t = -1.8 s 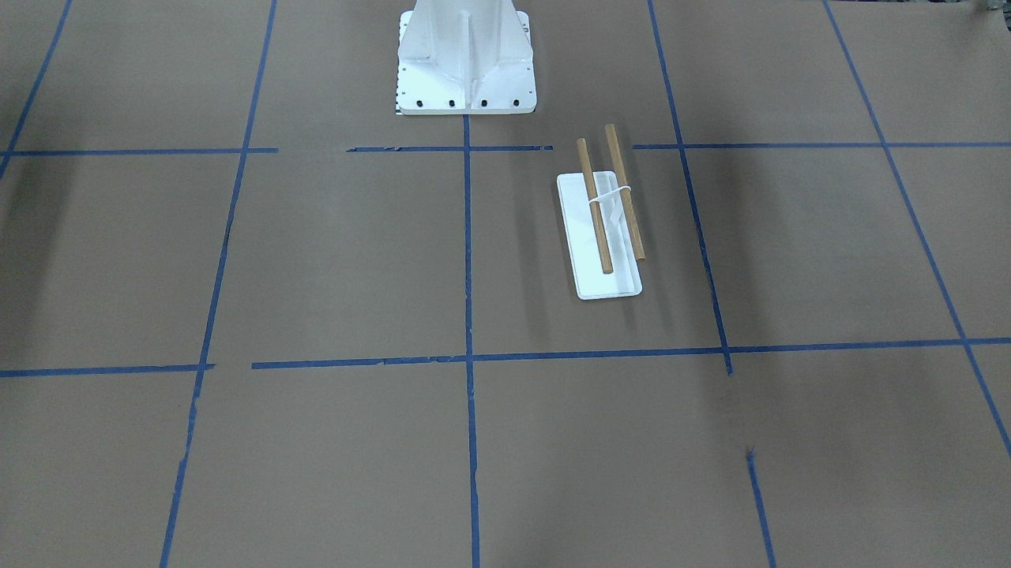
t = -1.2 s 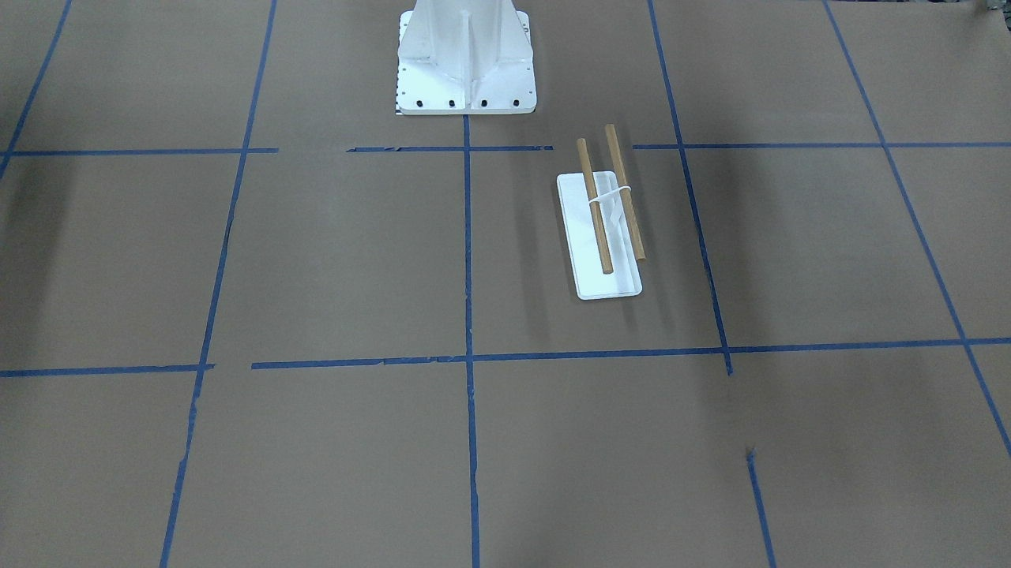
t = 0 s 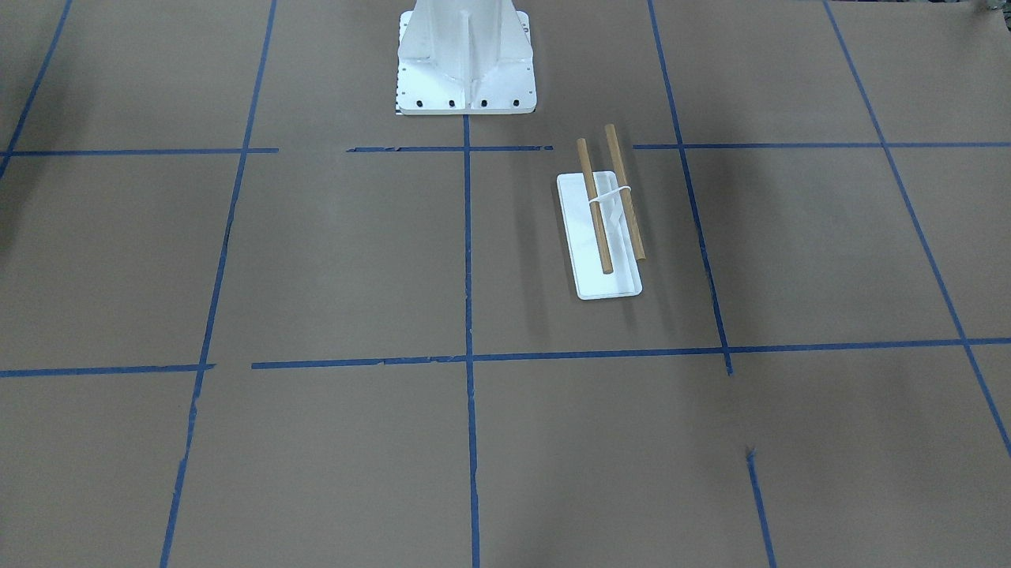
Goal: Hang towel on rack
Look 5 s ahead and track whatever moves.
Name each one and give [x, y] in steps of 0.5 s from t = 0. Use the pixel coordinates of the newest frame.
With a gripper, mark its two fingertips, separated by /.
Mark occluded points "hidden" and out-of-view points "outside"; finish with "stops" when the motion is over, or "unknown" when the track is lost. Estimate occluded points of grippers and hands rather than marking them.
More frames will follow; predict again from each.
robot's left gripper: outside outside outside outside outside outside outside outside outside [999, 316]/[933, 295] [813, 314]/[765, 292]
robot's right gripper: outside outside outside outside outside outside outside outside outside [247, 289]/[241, 293] [414, 213]/[408, 218]

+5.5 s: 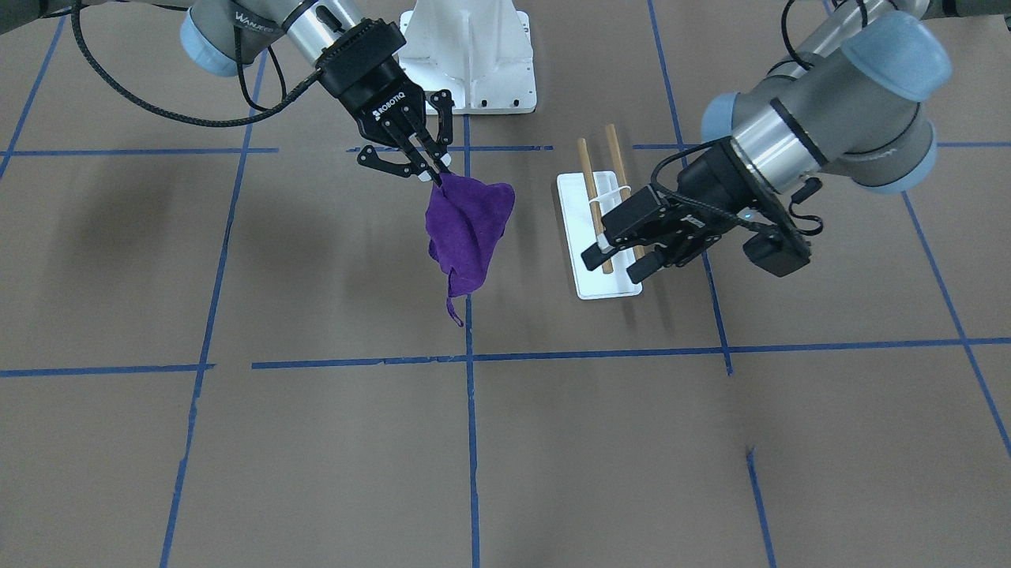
purple towel: [468, 229] [472, 225] [476, 222] [477, 219] [476, 218] [482, 219] [490, 221] [498, 222] [505, 195] [519, 171] [536, 151]
robot's left gripper: [630, 280]/[588, 266] [541, 278]/[493, 268] [509, 271]/[460, 261] [498, 263]/[451, 252] [477, 261]/[474, 260] [480, 261]/[478, 261] [480, 252]/[478, 252] [495, 202]/[493, 202] [505, 155]/[503, 154] [526, 109]/[524, 108] [559, 97]/[557, 97]
robot's right gripper: [452, 191]/[447, 195] [462, 183]/[457, 187] [465, 180]/[460, 184] [465, 178]/[460, 182] [464, 179]/[459, 183] [472, 165]/[455, 180] [470, 117]/[412, 162] [365, 122]/[292, 155] [226, 150]/[138, 168] [147, 173]/[51, 180] [81, 173]/outside

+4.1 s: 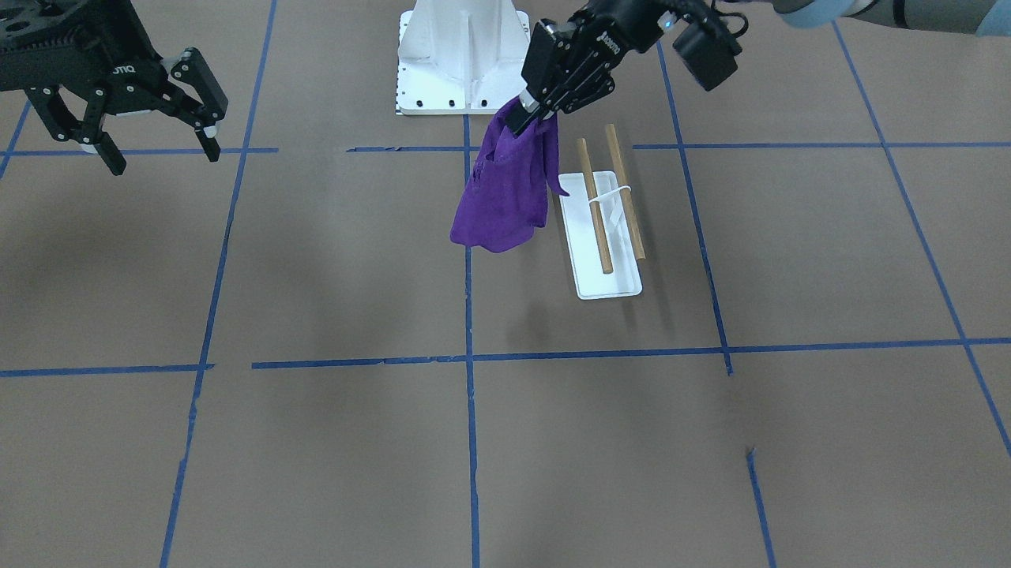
purple towel: [507, 186] [524, 166] [540, 146] [570, 154] [607, 186] [613, 200] [612, 206] [608, 210] stops
robot's left gripper: [512, 132]/[511, 131] [534, 107]/[532, 107] [564, 96]/[562, 97] [592, 112]/[591, 112] [671, 159]/[670, 160] [697, 196]/[696, 197] [710, 222]/[709, 224] [724, 226]/[715, 238] [770, 215]/[735, 250] [828, 226]/[774, 258] [938, 249]/[863, 264]
robot's right gripper: [205, 159]/[116, 172] [124, 174]/[26, 179] [60, 173]/outside [8, 179]/outside [7, 176]/outside [6, 174]/outside [6, 172]/outside [3, 172]/outside outside outside outside

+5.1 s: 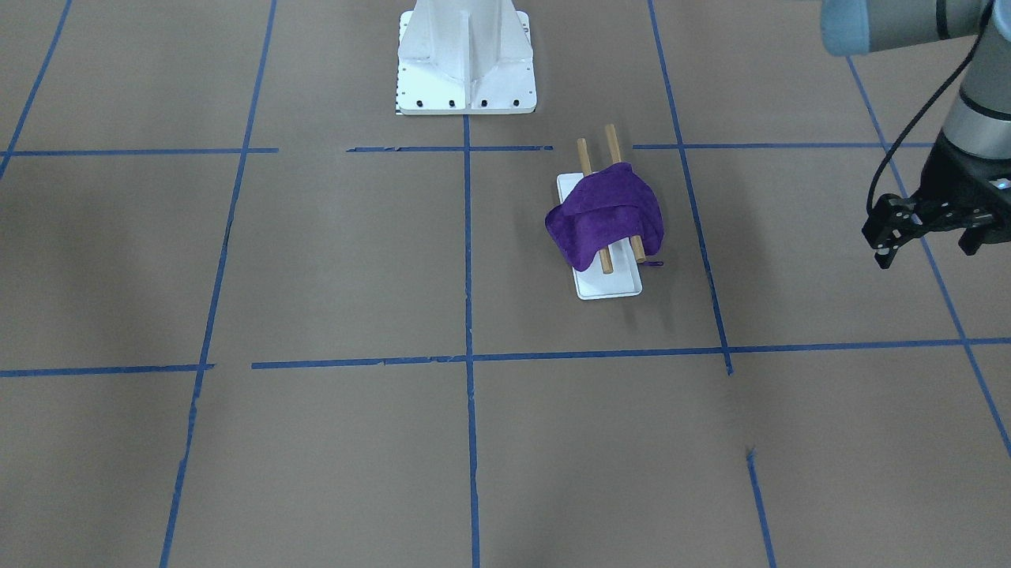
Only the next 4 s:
robot's left gripper: [959, 252]/[881, 264] outside/[958, 263] outside outside outside stops

